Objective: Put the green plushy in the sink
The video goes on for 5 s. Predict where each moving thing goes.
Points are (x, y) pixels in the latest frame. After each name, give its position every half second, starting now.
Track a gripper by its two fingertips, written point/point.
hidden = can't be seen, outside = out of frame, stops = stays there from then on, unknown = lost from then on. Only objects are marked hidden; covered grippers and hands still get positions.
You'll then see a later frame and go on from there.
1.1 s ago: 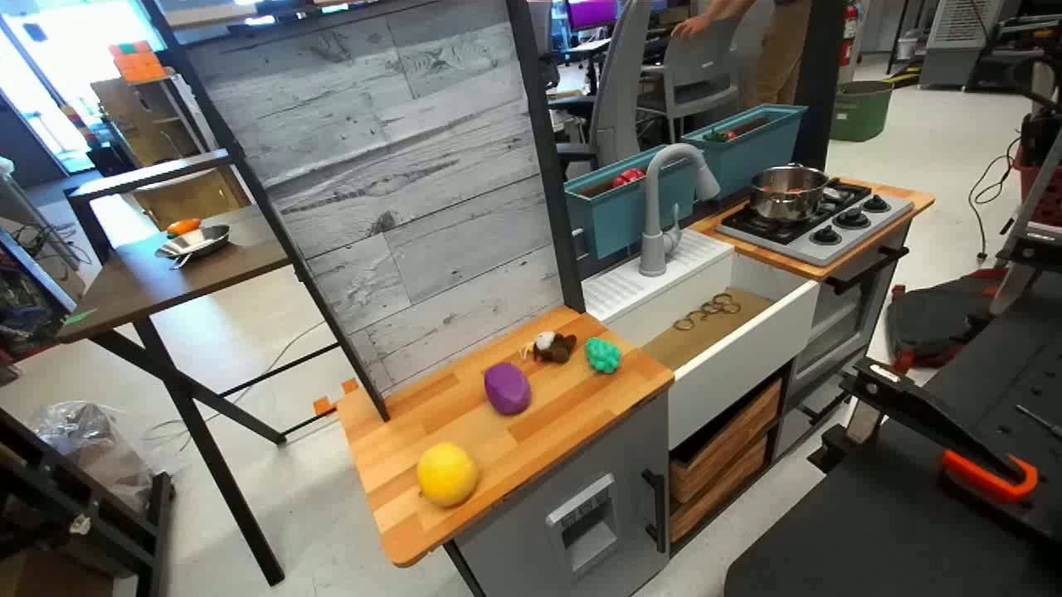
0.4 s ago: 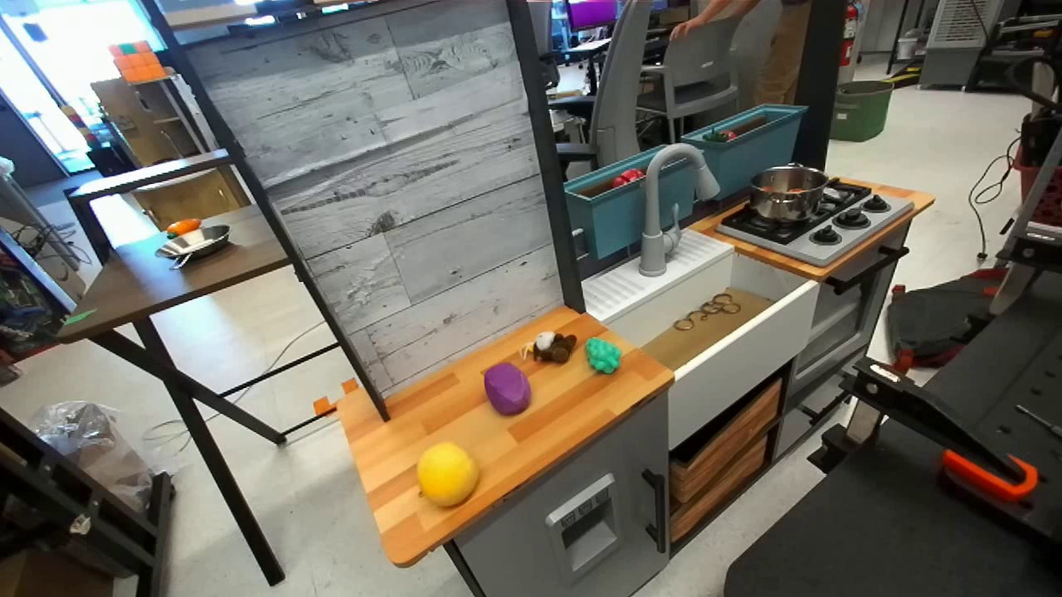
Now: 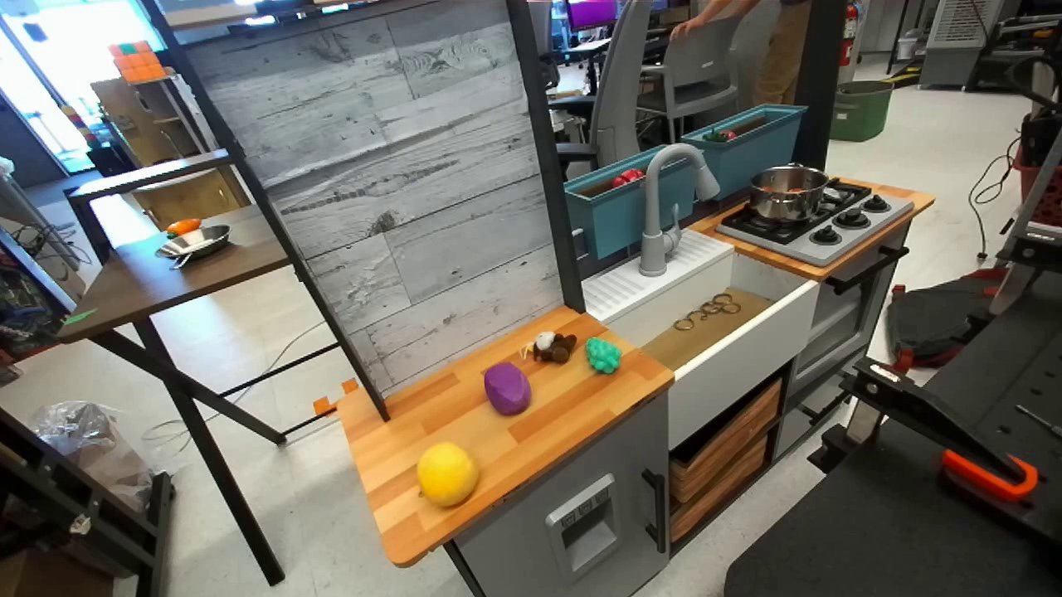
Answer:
green plushy: (602, 355) (602, 355) (602, 355) (602, 355) (602, 355) (602, 355) (596, 355) (592, 343) (598, 323) (647, 323) (692, 314)
gripper: outside outside (808, 100)/(706, 139) (719, 243)/(638, 264) (647, 332)/(583, 329) (625, 364)/(569, 360) (612, 367)/(574, 365) (612, 364)/(591, 365) (608, 324)/(588, 324) (656, 341)/(637, 341) (713, 330)/(694, 329)

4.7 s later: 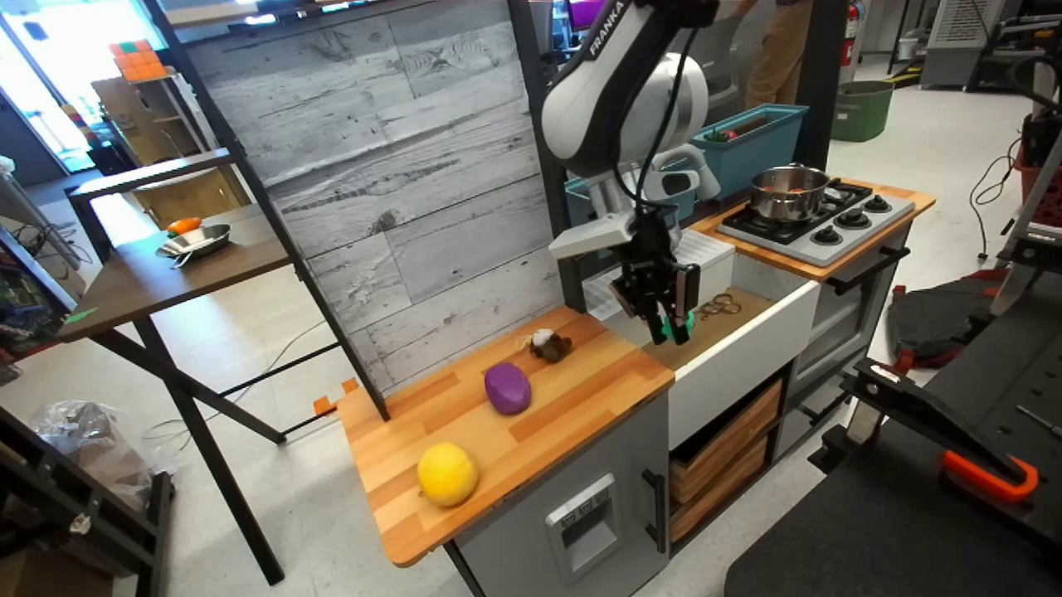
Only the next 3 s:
green plushy: (672, 327) (702, 308) (697, 316) (690, 326) (683, 335) (678, 333) (672, 332)
gripper: (685, 340)/(665, 340) (711, 323)/(693, 321) (708, 332)/(690, 329) (704, 351)/(684, 347) (712, 352)/(669, 343) (685, 324)/(633, 319) (663, 259)/(595, 267)

